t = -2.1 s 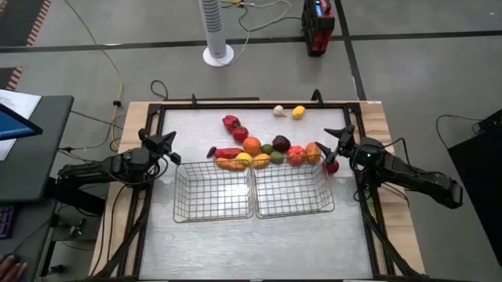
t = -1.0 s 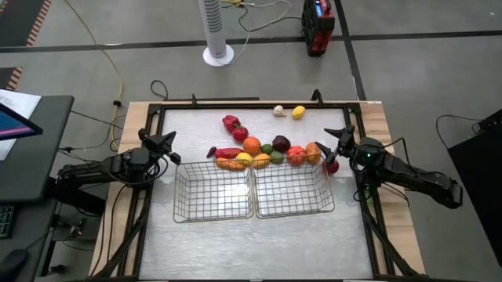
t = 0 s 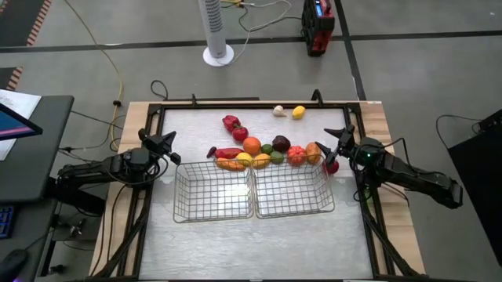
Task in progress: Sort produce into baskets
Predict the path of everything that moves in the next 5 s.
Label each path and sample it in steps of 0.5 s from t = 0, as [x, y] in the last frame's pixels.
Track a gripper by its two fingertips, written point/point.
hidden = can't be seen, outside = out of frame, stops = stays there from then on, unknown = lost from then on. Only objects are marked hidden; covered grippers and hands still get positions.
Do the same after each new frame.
robot's left gripper: [176, 133]/[176, 133] [176, 133]/[176, 133] [176, 133]/[176, 133] [176, 133]/[176, 133] [176, 130]/[176, 130] [165, 116]/[165, 116] [164, 115]/[164, 115] [162, 114]/[162, 114] [179, 114]/[179, 114] [201, 118]/[201, 118] [195, 104]/[201, 106]
robot's right gripper: [315, 142]/[324, 129] [315, 142]/[324, 129] [315, 142]/[324, 129] [315, 142]/[324, 129] [319, 131]/[326, 122] [325, 123]/[326, 122] [326, 124]/[324, 124] [324, 123]/[323, 124] [313, 112]/[321, 110] [301, 122]/[313, 115] [286, 138]/[295, 124]

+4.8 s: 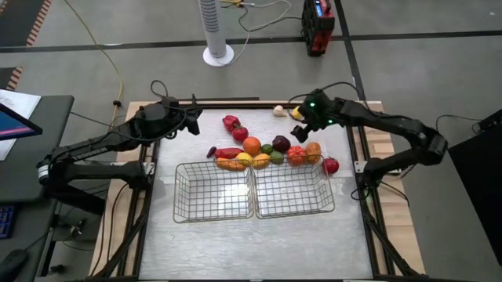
dark purple avocado: [281, 143] [281, 143] [281, 143] [281, 143] [283, 132] [296, 165] [278, 186] stops
robot's left gripper: [200, 107]/[202, 109] [192, 100]/[201, 104] [190, 101]/[200, 105] [186, 101]/[195, 105] [184, 101]/[193, 105] [185, 104]/[194, 108] [189, 108]/[197, 113] stops
robot's right gripper: [290, 134]/[301, 123] [278, 143]/[284, 127] [276, 151]/[280, 135] [277, 149]/[280, 138] [279, 139]/[283, 127] [293, 173]/[297, 158] [277, 157]/[284, 144] [267, 147]/[274, 137] [259, 151]/[266, 141] [264, 153]/[270, 142] [270, 154]/[274, 146]

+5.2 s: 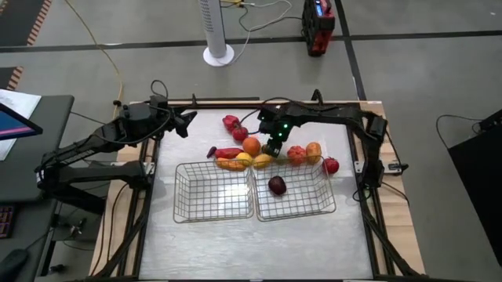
robot's right gripper: [272, 148]/[274, 143] [294, 146]/[296, 143] [304, 149]/[307, 146] [288, 169]/[289, 168] [299, 180]/[297, 181] [305, 186]/[303, 186] [330, 169]/[334, 167] [338, 183]/[346, 169] [305, 159]/[316, 149] [295, 132]/[307, 124] [290, 117]/[303, 111]

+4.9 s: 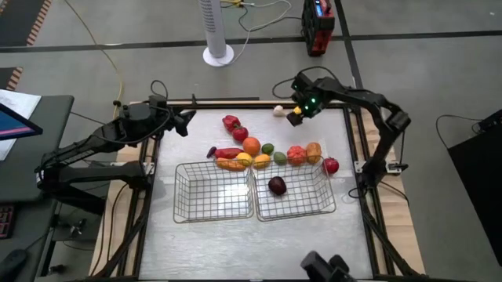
yellow lemon: [298, 112] [298, 113] [300, 118] [302, 125] [301, 129] [301, 131] [301, 133] [302, 133] [299, 131] [291, 144] [296, 166]
robot's right gripper: [293, 123]/[305, 117] [290, 109]/[305, 106] [290, 118]/[304, 114] [296, 126]/[309, 120] [294, 129]/[303, 124] [293, 129]/[299, 125] [293, 129]/[306, 121] [299, 143]/[309, 134] [297, 139]/[302, 132] [287, 148]/[288, 140] [297, 179]/[296, 166]

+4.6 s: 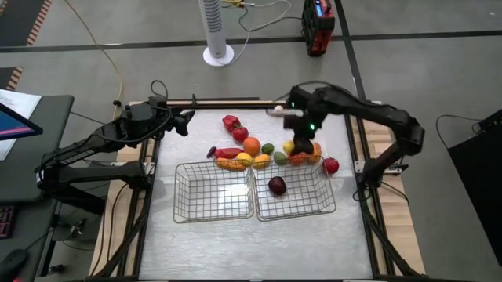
yellow lemon: [289, 147] [297, 171] [305, 194] [308, 203] stops
dark green lime: [267, 149] [267, 149] [267, 149] [267, 149] [267, 149] [269, 148] [271, 148] [271, 141] [275, 159] [267, 178] [264, 182]
robot's right gripper: [292, 157]/[292, 149] [296, 182]/[295, 168] [272, 152]/[276, 138] [267, 153]/[270, 141] [265, 153]/[263, 139] [268, 157]/[265, 144] [269, 153]/[267, 143] [268, 145]/[270, 137] [278, 174]/[278, 165] [272, 170]/[275, 158] [243, 148]/[248, 134]

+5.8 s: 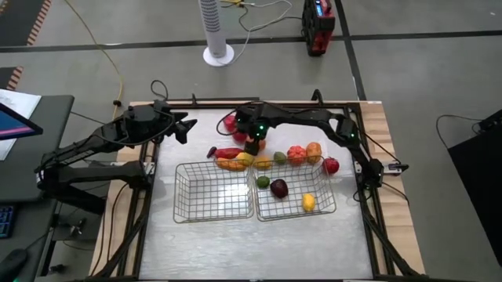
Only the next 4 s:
dark purple avocado: [279, 188] [279, 188] [279, 188] [291, 189] [296, 186] stops
round orange: [256, 143] [257, 143] [271, 176] [272, 196] [272, 204] stops
red apple: [240, 134] [240, 134] [240, 134] [240, 134] [240, 134] [240, 134] [242, 135] [240, 136] [251, 160]
robot's right gripper: [250, 148]/[255, 136] [252, 149]/[253, 137] [271, 178]/[264, 159] [263, 157]/[264, 141] [241, 136]/[249, 123] [234, 135]/[243, 123] [239, 138]/[246, 128] [239, 142]/[241, 128] [254, 168]/[251, 151]

